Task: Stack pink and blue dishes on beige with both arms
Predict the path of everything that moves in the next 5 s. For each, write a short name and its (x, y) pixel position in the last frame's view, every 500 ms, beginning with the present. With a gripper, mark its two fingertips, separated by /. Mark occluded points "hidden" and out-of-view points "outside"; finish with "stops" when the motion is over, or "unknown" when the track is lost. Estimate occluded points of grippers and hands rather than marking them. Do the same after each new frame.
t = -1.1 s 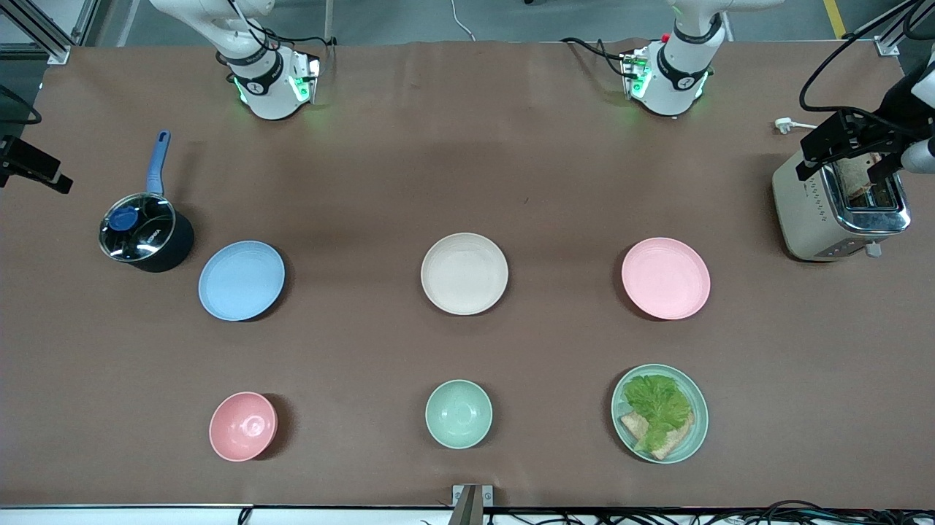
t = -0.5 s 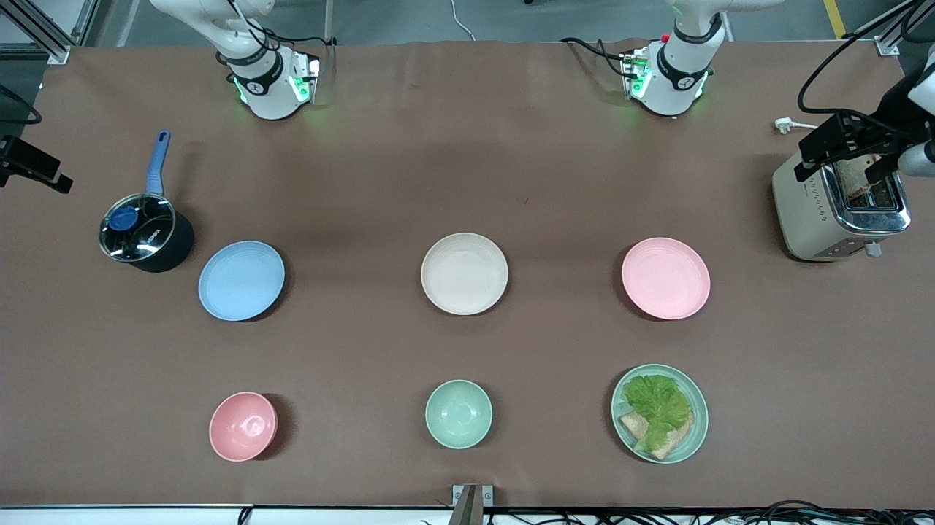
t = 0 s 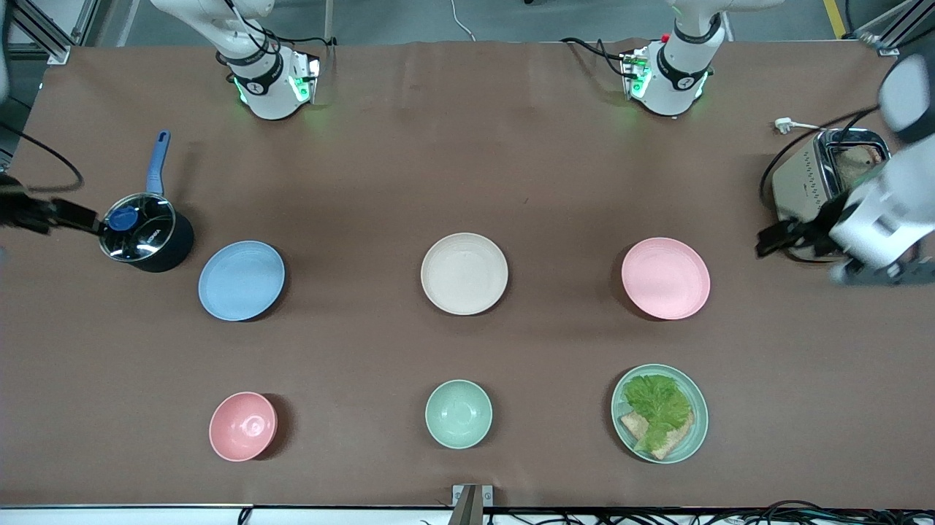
pink plate: (666, 279) (666, 279) (666, 279) (662, 278) (658, 278) (618, 272) (533, 259) (467, 255) (467, 274) stops
blue plate: (241, 280) (241, 280) (241, 280) (241, 280) (235, 281) (233, 284) (240, 285) (258, 286) (313, 286) (383, 274) (446, 265)
robot's left gripper: (761, 251)/(814, 250) (717, 303)/(761, 305) (691, 296)/(727, 305) (682, 286)/(701, 293) (691, 290)/(694, 291) (675, 279)/(678, 281) (550, 247)/(553, 248) (507, 266)/(509, 266) (497, 278)/(509, 280) (512, 269)/(551, 274) (645, 252)/(696, 254)
robot's right gripper: (51, 228)/(102, 230) (134, 278)/(171, 274) (176, 289)/(205, 282) (198, 285)/(216, 280) (208, 283)/(210, 283) (153, 286)/(155, 285) (156, 285)/(159, 285) (210, 284)/(212, 284) (264, 282)/(266, 283) (342, 268)/(345, 268) (411, 258)/(413, 259)

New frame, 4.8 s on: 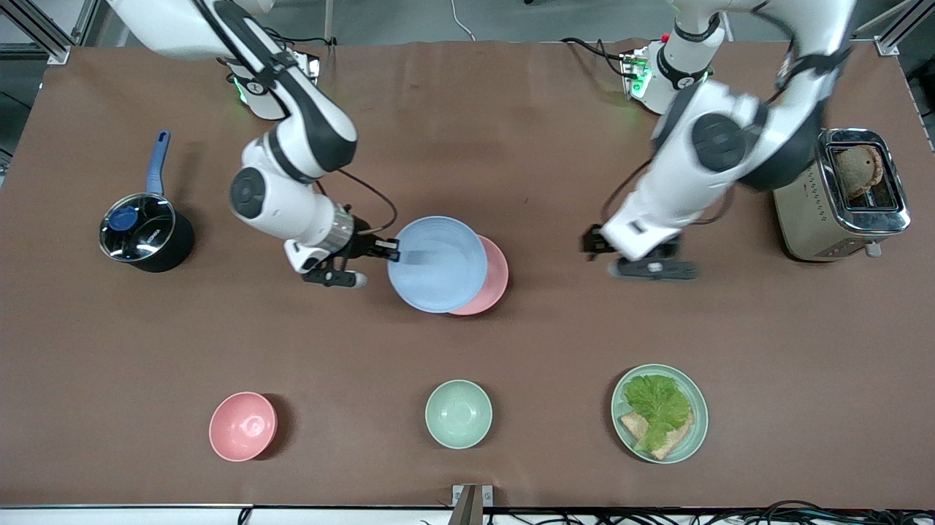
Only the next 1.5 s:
blue plate: (437, 264) (461, 268) stops
robot's left gripper: (592, 257)/(639, 260) (721, 224)/(779, 225) (812, 183)/(880, 183) (844, 155)/(915, 155)
robot's right gripper: (395, 257)/(397, 257) (422, 261)/(425, 261) (425, 260)/(430, 260) (400, 269)/(420, 270)

